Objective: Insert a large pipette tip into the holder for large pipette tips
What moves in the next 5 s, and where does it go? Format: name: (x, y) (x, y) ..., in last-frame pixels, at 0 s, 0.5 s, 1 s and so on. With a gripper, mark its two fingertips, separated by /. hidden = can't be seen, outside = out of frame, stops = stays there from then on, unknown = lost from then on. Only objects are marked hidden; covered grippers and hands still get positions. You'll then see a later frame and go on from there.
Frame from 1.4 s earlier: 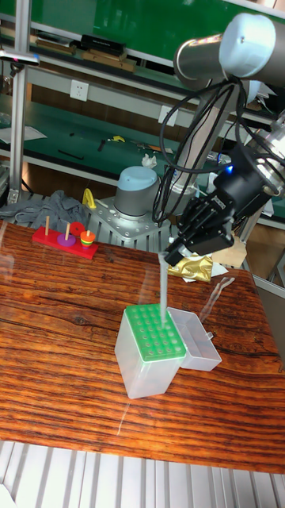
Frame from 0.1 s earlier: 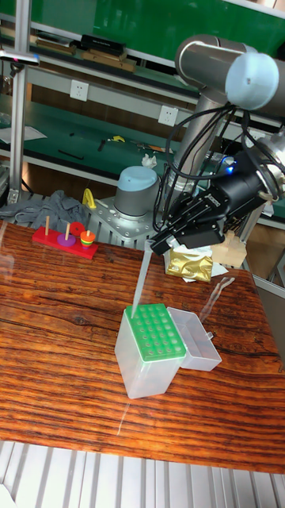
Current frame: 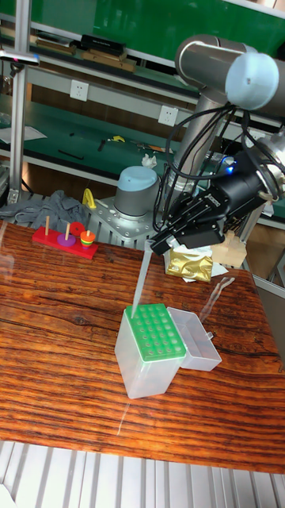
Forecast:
large translucent pipette tip: (142, 277) (147, 282) (152, 286) (156, 290) (157, 293) (159, 296) (158, 297) (156, 300) stops
black two-finger gripper: (151, 243)/(155, 250) (156, 248)/(160, 255) (162, 253)/(165, 260) (165, 257)/(169, 264) (166, 261)/(170, 268) (167, 265)/(171, 272) (165, 266)/(169, 273) (164, 268)/(167, 276) (162, 269)/(166, 277) (162, 268)/(166, 275) (162, 267)/(165, 274)

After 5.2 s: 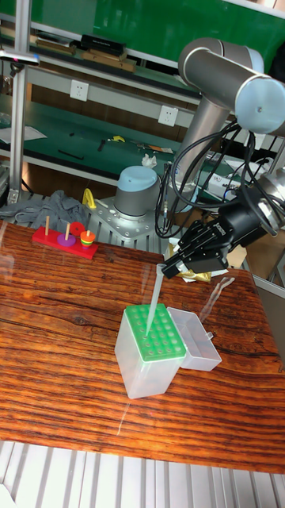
large translucent pipette tip: (155, 299) (155, 302) (156, 306) (156, 310) (157, 315) (155, 320) (157, 325) (157, 345) (155, 364) stops
black two-finger gripper: (162, 267)/(165, 274) (162, 271)/(165, 278) (161, 275)/(165, 281) (161, 279)/(164, 285) (159, 284)/(162, 290) (157, 289)/(160, 296) (157, 294)/(161, 300) (161, 295)/(165, 306) (165, 295)/(169, 310) (171, 293)/(176, 308) (201, 295)/(204, 308)

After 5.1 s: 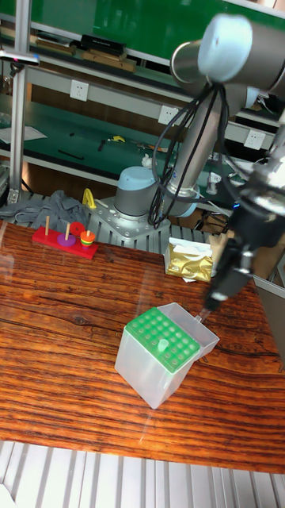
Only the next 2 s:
black two-finger gripper: (207, 296)/(210, 308) (248, 289)/(247, 303) (276, 282)/(273, 295) (254, 272)/(255, 281) (236, 265)/(240, 270)

